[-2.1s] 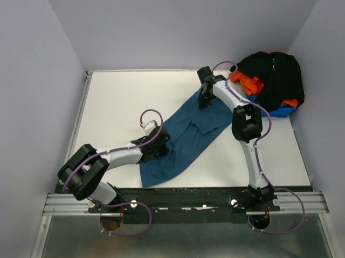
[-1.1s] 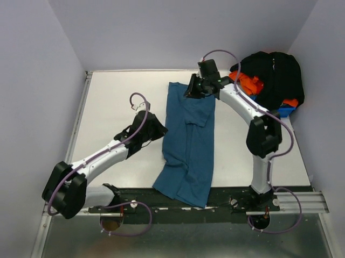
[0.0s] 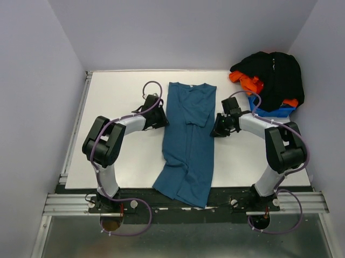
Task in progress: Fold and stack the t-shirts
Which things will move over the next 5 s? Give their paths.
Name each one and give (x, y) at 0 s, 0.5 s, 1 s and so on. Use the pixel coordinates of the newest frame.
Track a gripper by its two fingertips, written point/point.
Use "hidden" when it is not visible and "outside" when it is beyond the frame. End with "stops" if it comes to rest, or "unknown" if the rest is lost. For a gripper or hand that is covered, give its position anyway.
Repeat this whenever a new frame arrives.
blue t-shirt: (189, 144) (187, 137) (186, 130) (185, 125) stops
robot's left gripper: (164, 124)/(168, 123) (166, 117)/(166, 117) (162, 107)/(162, 107) (158, 109)/(164, 106) (156, 139)/(163, 136) (159, 158)/(166, 156) (156, 169)/(163, 167) (159, 180)/(164, 178) (155, 182)/(160, 180) (155, 181)/(160, 180) (157, 181)/(157, 181)
robot's right gripper: (211, 135)/(213, 136) (209, 126)/(209, 126) (205, 114)/(205, 114) (207, 117)/(209, 119) (206, 152)/(209, 153) (208, 169)/(210, 170) (212, 176)/(215, 177) (214, 180)/(216, 180) (211, 175)/(216, 176) (211, 179)/(212, 179) (212, 179)/(212, 179)

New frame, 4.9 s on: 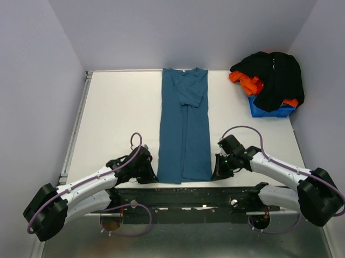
blue t-shirt: (185, 126) (185, 126) (185, 117) (185, 109) (185, 104) stops
robot's left gripper: (157, 181)/(158, 181) (158, 179)/(158, 179) (163, 153)/(163, 153) (158, 112)/(158, 112) (159, 106)/(159, 106) (161, 98)/(161, 98) (151, 117)/(161, 112) (155, 131)/(161, 128) (156, 131)/(162, 129) (159, 132)/(162, 130) (161, 132)/(161, 132)
robot's right gripper: (212, 179)/(212, 179) (211, 175)/(211, 175) (209, 152)/(209, 152) (214, 117)/(214, 117) (210, 105)/(210, 105) (209, 100)/(211, 101) (211, 123)/(216, 126) (209, 134)/(212, 135) (208, 136)/(208, 136) stops

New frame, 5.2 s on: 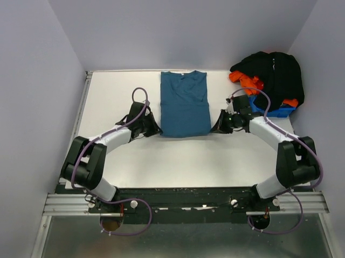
blue t-shirt: (185, 105) (188, 117) (188, 112) (187, 107) (188, 102) (188, 102) (188, 102) (184, 101) (164, 101) (134, 102) (114, 111)
robot's left gripper: (162, 131)/(162, 131) (162, 141)/(162, 141) (165, 110)/(165, 110) (163, 91)/(163, 91) (164, 84)/(173, 78) (161, 94)/(170, 89) (165, 95)/(166, 95) (164, 97)/(164, 97) (135, 97)/(135, 97) (112, 108)/(112, 108) (89, 117)/(90, 116)
robot's right gripper: (211, 131)/(211, 131) (218, 140)/(218, 140) (219, 112)/(219, 112) (215, 92)/(215, 92) (213, 87)/(216, 90) (214, 92)/(219, 96) (214, 98)/(218, 101) (213, 109)/(216, 112) (210, 112)/(213, 114) (200, 118)/(204, 120) (197, 120)/(200, 121)

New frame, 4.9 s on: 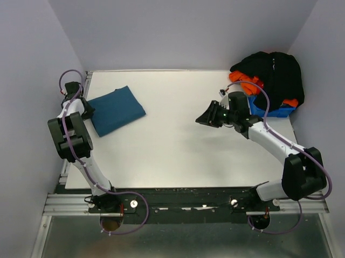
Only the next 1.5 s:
robot's left gripper: (91, 116)/(91, 116) (83, 114)/(95, 104) (127, 108)/(142, 101) (141, 136)/(157, 136)
robot's right gripper: (196, 121)/(200, 122) (198, 120)/(202, 121) (201, 120)/(213, 120) (214, 133)/(228, 134)

